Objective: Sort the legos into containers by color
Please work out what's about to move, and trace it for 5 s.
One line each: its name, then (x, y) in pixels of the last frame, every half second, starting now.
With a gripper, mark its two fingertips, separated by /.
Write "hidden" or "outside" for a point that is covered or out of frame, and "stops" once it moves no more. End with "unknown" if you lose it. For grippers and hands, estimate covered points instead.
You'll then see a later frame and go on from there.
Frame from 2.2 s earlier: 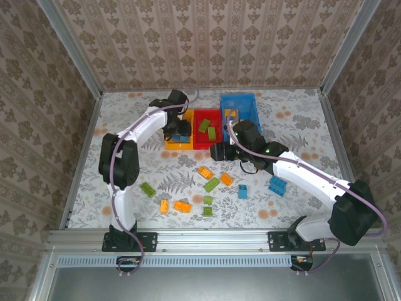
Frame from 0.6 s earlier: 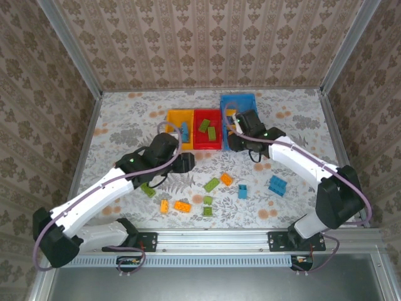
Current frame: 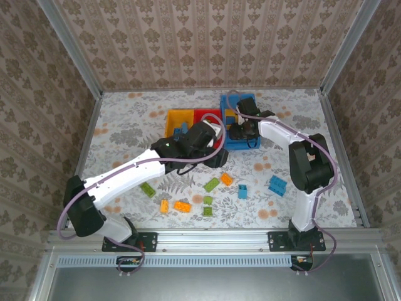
long green lego brick: (148, 189) (148, 189) hidden hidden (150, 188) (188, 147) (199, 137) (200, 138) hidden hidden hidden
robot's left gripper: (209, 150)/(223, 155) (206, 159)/(220, 165) (166, 186)/(183, 188) (137, 196)/(152, 185) (147, 190)/(152, 186) (188, 139)/(194, 138) (203, 134)/(209, 134) (200, 135)/(211, 135) (228, 139)/(243, 145) (231, 158)/(243, 166) (233, 183)/(245, 191)
robot's right gripper: (233, 135)/(240, 135) (236, 134)/(247, 133) (218, 184)/(229, 175) (190, 200)/(198, 185) (186, 196)/(194, 181) (222, 143)/(237, 138) (231, 137)/(246, 134) (234, 137)/(250, 135) (259, 141)/(276, 143) (279, 167)/(297, 175) (265, 165)/(283, 170)

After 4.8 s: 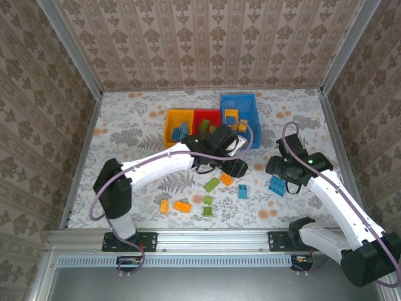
short blue lego brick: (242, 191) hidden (242, 192) hidden hidden (176, 122) stops
robot's left gripper: (231, 163)/(243, 171) (232, 191)/(247, 198) (237, 192)/(250, 197) (232, 186)/(240, 188) (188, 142)/(196, 141) (173, 121)/(180, 121) (173, 122)/(183, 122) (177, 121)/(190, 120) (183, 161)/(195, 163) (182, 162)/(194, 163) (188, 159)/(201, 160)
robot's right gripper: (272, 168)/(290, 175) (272, 160)/(289, 165) (274, 156)/(292, 161) (269, 157)/(286, 159) (229, 154)/(243, 150) (202, 149)/(216, 143) (201, 144)/(215, 139) (220, 163)/(235, 159) (223, 180)/(238, 175) (224, 182)/(233, 178) (238, 158)/(243, 157)

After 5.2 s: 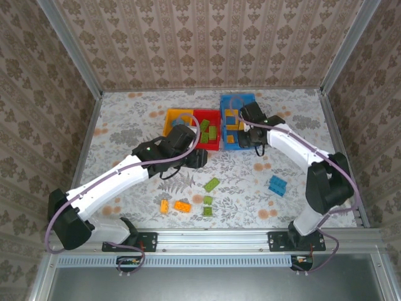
long blue lego brick: (277, 189) (277, 189) (277, 189) (277, 189) (277, 189) (290, 195) (295, 196) stops
robot's left gripper: (191, 155)/(204, 156) (192, 154)/(204, 156) (213, 160)/(226, 167) (252, 174)/(263, 185) (257, 171)/(266, 184) (266, 173)/(277, 190) (275, 172)/(283, 189) (278, 177)/(281, 184) (263, 179)/(267, 185) (210, 138)/(216, 140) (176, 127)/(183, 127)
robot's right gripper: (243, 142)/(248, 141) (238, 136)/(249, 135) (247, 132)/(262, 132) (293, 152)/(308, 161) (298, 155)/(314, 165) (298, 154)/(315, 164) (299, 157)/(316, 166) (298, 157)/(314, 166) (300, 152)/(316, 161) (252, 147)/(267, 148) (202, 151)/(214, 149)

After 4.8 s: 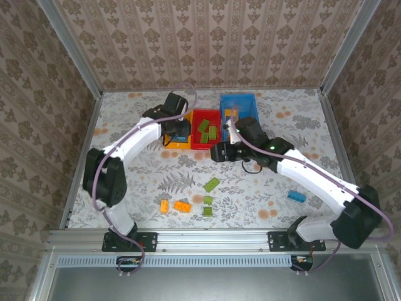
long orange lego brick: (182, 206) (182, 206) (182, 206) hidden hidden hidden hidden (238, 137) stops
robot's left gripper: (180, 130)/(187, 131) (173, 125)/(181, 124) (172, 125)/(184, 125) (157, 153)/(172, 150) (142, 184)/(154, 180) (146, 195)/(157, 191) (177, 159)/(188, 156) (193, 169)/(206, 172) (201, 179)/(215, 188) (206, 181)/(217, 191) (207, 184)/(213, 189)
robot's right gripper: (212, 152)/(225, 150) (199, 149)/(211, 147) (197, 174)/(207, 165) (184, 218)/(189, 201) (180, 215)/(184, 201) (184, 202)/(187, 195) (233, 132)/(239, 131) (235, 134)/(244, 134) (235, 126)/(250, 126) (248, 149)/(264, 151) (251, 156)/(265, 158)

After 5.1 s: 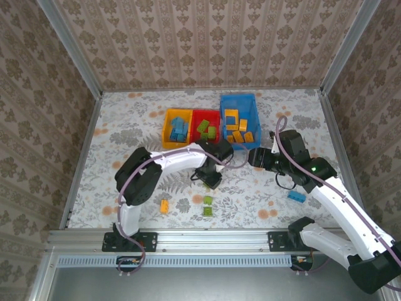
long green lego brick: (211, 181) hidden (203, 135) stops
robot's left gripper: (206, 181)/(212, 185) (199, 126)/(206, 129) (198, 134)/(205, 137) (199, 131)/(213, 135) (250, 155)/(259, 167) (281, 183)/(285, 199) (293, 186)/(296, 201) (296, 193)/(297, 198) (266, 173)/(269, 178) (181, 130)/(186, 131) (168, 137)/(174, 137)
robot's right gripper: (250, 156)/(264, 159) (241, 148)/(254, 150) (241, 147)/(253, 150) (247, 148)/(261, 151) (290, 144)/(306, 154) (299, 137)/(316, 149) (297, 142)/(314, 154) (296, 144)/(313, 155) (279, 138)/(295, 144) (218, 132)/(232, 133) (206, 137)/(219, 137)

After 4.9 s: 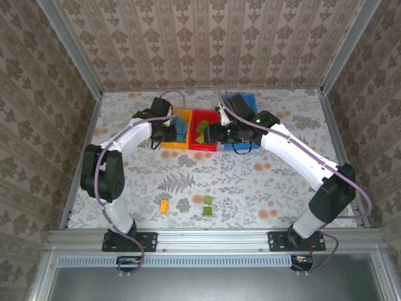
narrow orange lego brick: (164, 206) (164, 206) (164, 206) (164, 206) (164, 206) (167, 204) (172, 199) (215, 160) (243, 122) (240, 115) hidden
robot's left gripper: (167, 138)/(172, 138) (170, 132)/(180, 132) (168, 127)/(178, 127) (149, 160)/(160, 158) (115, 183)/(129, 177) (116, 186)/(130, 182) (119, 185)/(133, 183) (160, 163)/(172, 164) (205, 141)/(218, 145) (210, 134)/(223, 138) (195, 158)/(208, 163)
robot's right gripper: (206, 138)/(220, 138) (206, 138)/(220, 138) (207, 157)/(220, 154) (186, 184)/(198, 173) (164, 207)/(177, 198) (156, 205)/(172, 202) (165, 204)/(170, 203) (207, 158)/(212, 158) (245, 122)/(250, 123) (240, 109)/(246, 109) (233, 107)/(244, 106)

